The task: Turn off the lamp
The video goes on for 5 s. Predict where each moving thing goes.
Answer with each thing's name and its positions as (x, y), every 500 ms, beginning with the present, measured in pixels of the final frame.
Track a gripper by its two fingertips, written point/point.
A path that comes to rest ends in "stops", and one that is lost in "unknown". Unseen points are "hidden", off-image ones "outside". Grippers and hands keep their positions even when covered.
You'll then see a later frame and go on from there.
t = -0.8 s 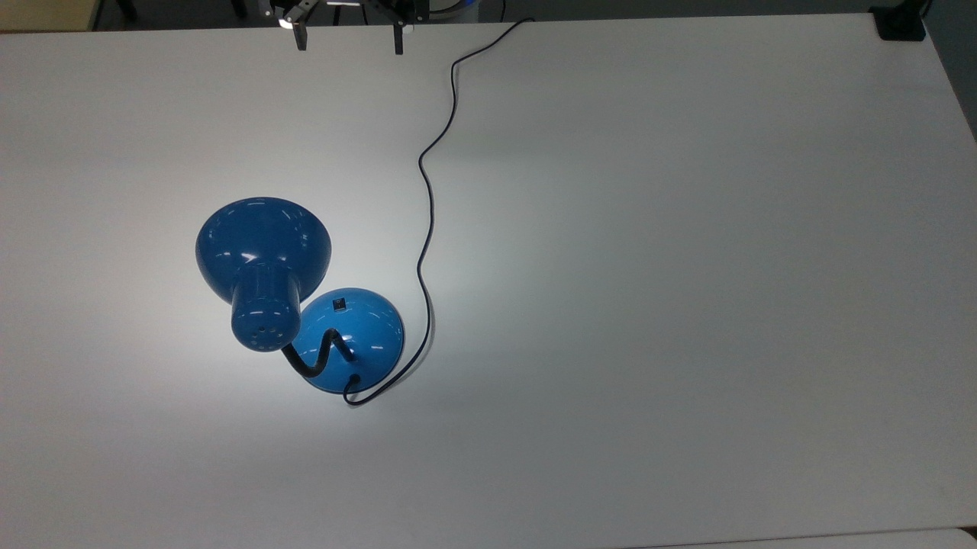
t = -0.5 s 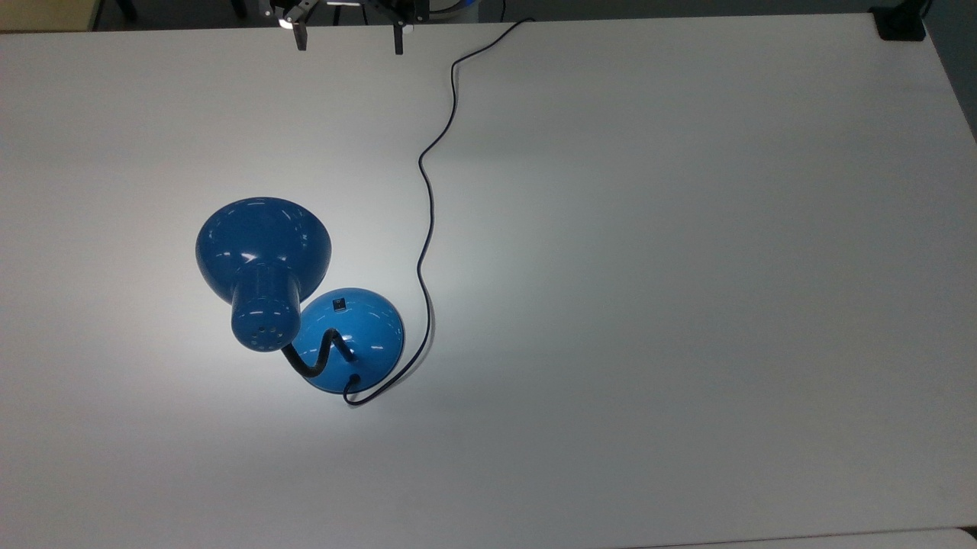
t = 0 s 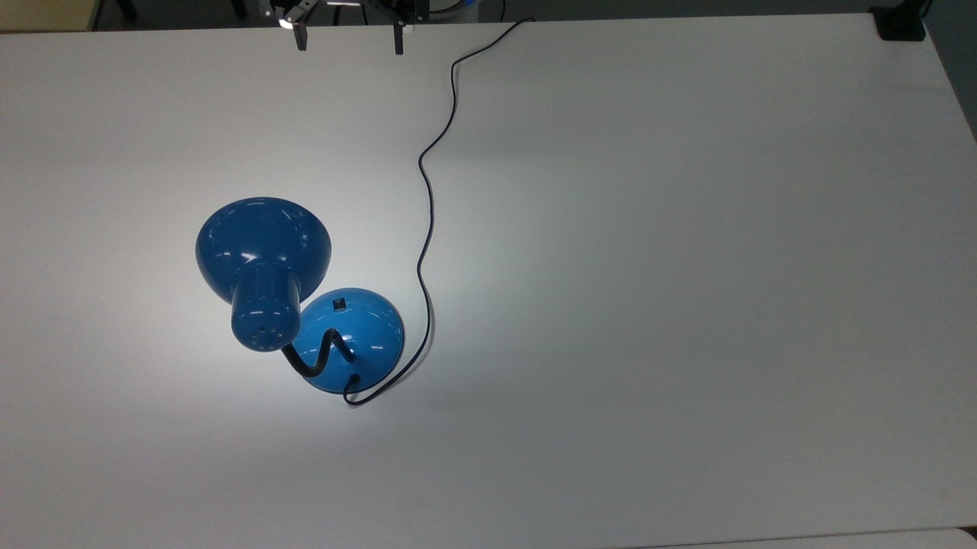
black robot gripper: (302, 49)/(398, 53) (331, 55)/(374, 56) (348, 59)/(360, 59) (338, 75)/(345, 75) (304, 139)/(312, 139) (299, 214)/(307, 212) (308, 258)/(315, 256) (312, 279)/(320, 278) (315, 286)/(322, 284) (317, 289)/(324, 288) (325, 297)/(333, 295)

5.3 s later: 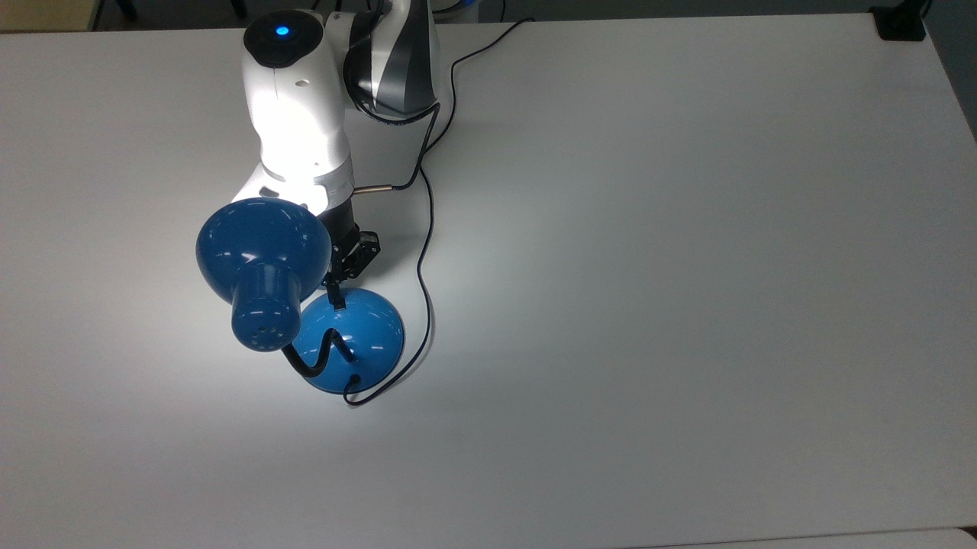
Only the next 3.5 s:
black robot gripper: (334, 303)/(342, 302) (334, 305)/(342, 303) (336, 302)/(342, 300) (341, 238)/(349, 237) (373, 152)/(383, 151) (352, 102)/(402, 100) (323, 72)/(414, 78) (295, 48)/(391, 57)

